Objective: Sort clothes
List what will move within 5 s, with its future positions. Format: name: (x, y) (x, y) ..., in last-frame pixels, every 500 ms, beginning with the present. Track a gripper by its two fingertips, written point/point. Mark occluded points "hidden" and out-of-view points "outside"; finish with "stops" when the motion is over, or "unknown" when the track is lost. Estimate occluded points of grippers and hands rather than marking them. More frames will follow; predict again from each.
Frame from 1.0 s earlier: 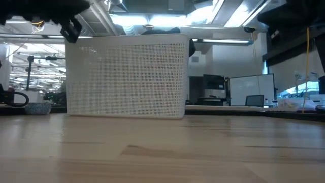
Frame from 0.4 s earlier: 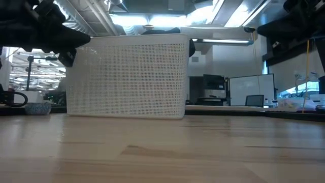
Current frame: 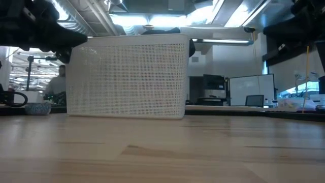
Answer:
left gripper: (87, 39)/(86, 37) (85, 49)/(83, 47) (81, 37)/(80, 35) stops

